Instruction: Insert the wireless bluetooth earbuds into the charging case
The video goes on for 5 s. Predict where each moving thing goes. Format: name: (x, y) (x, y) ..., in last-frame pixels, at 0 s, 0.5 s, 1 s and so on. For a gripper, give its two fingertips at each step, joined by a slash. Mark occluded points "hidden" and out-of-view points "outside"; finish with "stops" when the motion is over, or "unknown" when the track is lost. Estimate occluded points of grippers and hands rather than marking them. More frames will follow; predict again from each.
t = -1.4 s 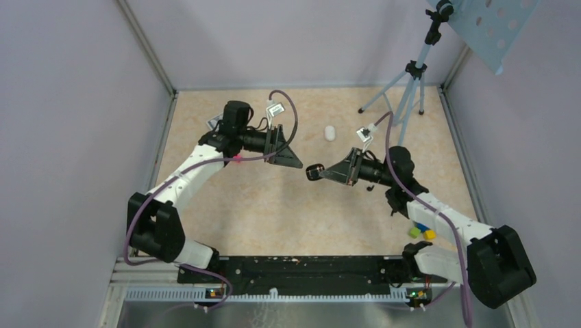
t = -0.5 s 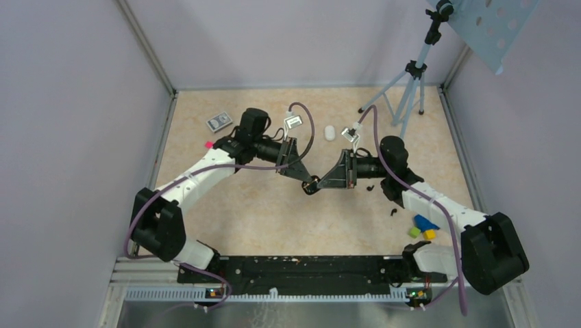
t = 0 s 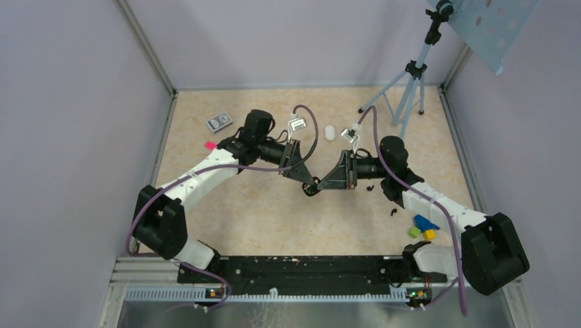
black charging case: (311, 187) (312, 187) (313, 187) (314, 186) (315, 175) (314, 170) (313, 168) (312, 167) (311, 166) (310, 170) (310, 175)
robot's left gripper: (314, 182)/(315, 182) (315, 184)/(316, 184) (318, 184)/(318, 183) (318, 181)/(319, 180) (317, 168)/(319, 167) (314, 161)/(316, 160) (313, 159)/(315, 158) (312, 159)/(314, 158) (311, 159)/(313, 157) (291, 156)/(299, 151) (298, 166)/(303, 166)
robot's right gripper: (317, 185)/(317, 184) (318, 187)/(318, 186) (321, 189)/(321, 188) (321, 185)/(321, 185) (321, 172)/(328, 169) (323, 165)/(332, 170) (315, 166)/(317, 170) (315, 164)/(315, 167) (311, 164)/(310, 165) (313, 168)/(313, 169) (311, 175)/(312, 175)

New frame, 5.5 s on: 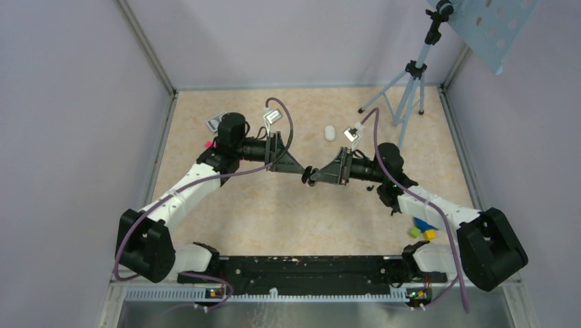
black charging case: (310, 176) (310, 176) (310, 176) (310, 176) (310, 176) (310, 176) (306, 175) (299, 175) (298, 179) stops
robot's left gripper: (302, 170)/(305, 170) (308, 175)/(311, 175) (309, 175)/(311, 175) (308, 175)/(312, 174) (307, 174)/(311, 173) (309, 173)/(310, 172) (308, 173)/(309, 172) (295, 173)/(298, 172) (294, 177)/(297, 176) (295, 180)/(298, 179) (298, 181)/(300, 180)
robot's right gripper: (311, 176)/(312, 176) (311, 176)/(312, 176) (311, 176)/(312, 176) (311, 176)/(312, 176) (312, 176)/(313, 175) (312, 175)/(313, 175) (313, 175)/(316, 176) (357, 164)/(370, 170) (395, 190)/(407, 198) (395, 203)/(403, 209) (390, 208)/(396, 212)

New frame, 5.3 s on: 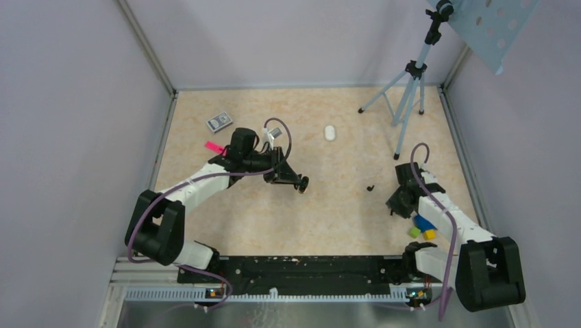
black earbud: (392, 211) (387, 205) (352, 186) (324, 174) (322, 173) (321, 171) (331, 173) (329, 181) (322, 182) (316, 175) (310, 177)
robot's right gripper: (391, 207)/(397, 211) (390, 203)/(390, 204) (346, 175)/(346, 175) (322, 169)/(323, 169) (314, 168)/(314, 168) (313, 168)/(313, 168) (333, 169)/(333, 169) (330, 177)/(330, 177) (322, 178)/(322, 178) (316, 171)/(316, 171) (311, 173)/(311, 173)

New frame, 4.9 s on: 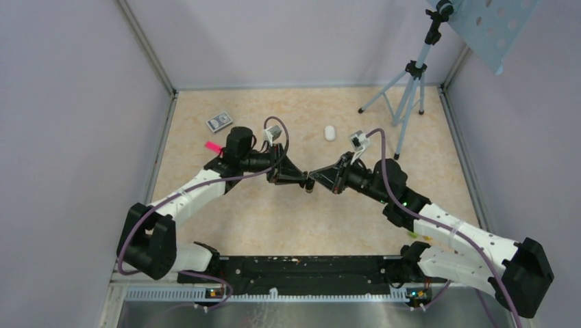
black earbud: (310, 177) (310, 177) (313, 183) (316, 193) (315, 193) (310, 186) (310, 179) (308, 180) (305, 181) stops
robot's right gripper: (311, 173)/(311, 172) (312, 173)/(312, 172) (313, 173)/(313, 173) (315, 184)/(314, 184) (318, 190)/(318, 190) (315, 172)/(315, 172) (312, 173)/(313, 172) (308, 176)/(308, 176) (308, 174)/(309, 174) (306, 173)/(306, 173) (303, 175)/(304, 175)

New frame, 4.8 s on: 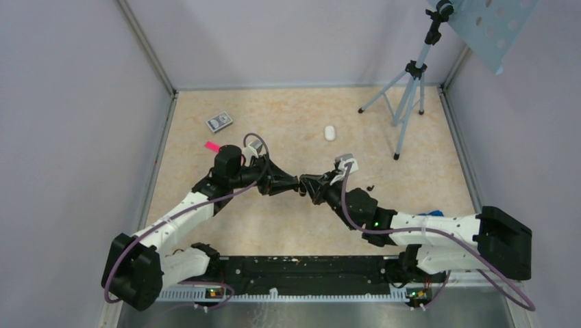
robot's right gripper: (303, 175)/(304, 175) (304, 172)/(305, 172) (307, 172)/(307, 172) (308, 174)/(308, 174) (307, 176)/(307, 176) (305, 177)/(306, 177) (307, 180)/(308, 180) (307, 183)/(308, 183) (309, 183)/(309, 183) (309, 180)/(314, 179) (308, 177)/(323, 172)

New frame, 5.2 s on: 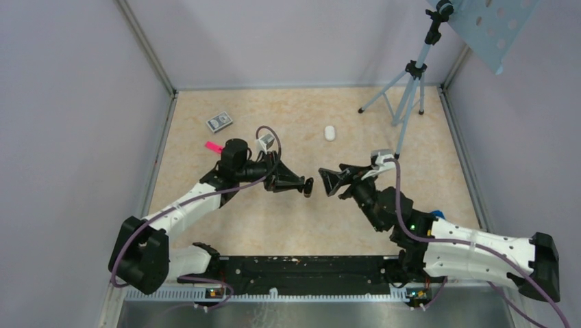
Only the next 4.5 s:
robot's right gripper: (321, 168)/(339, 164) (331, 174)/(347, 171) (323, 180)/(339, 176) (319, 176)/(335, 172) (314, 178)/(329, 173) (317, 178)/(330, 173) (311, 180)/(315, 178) (309, 181)/(310, 181) (344, 166)/(346, 166) (370, 185)/(382, 189)

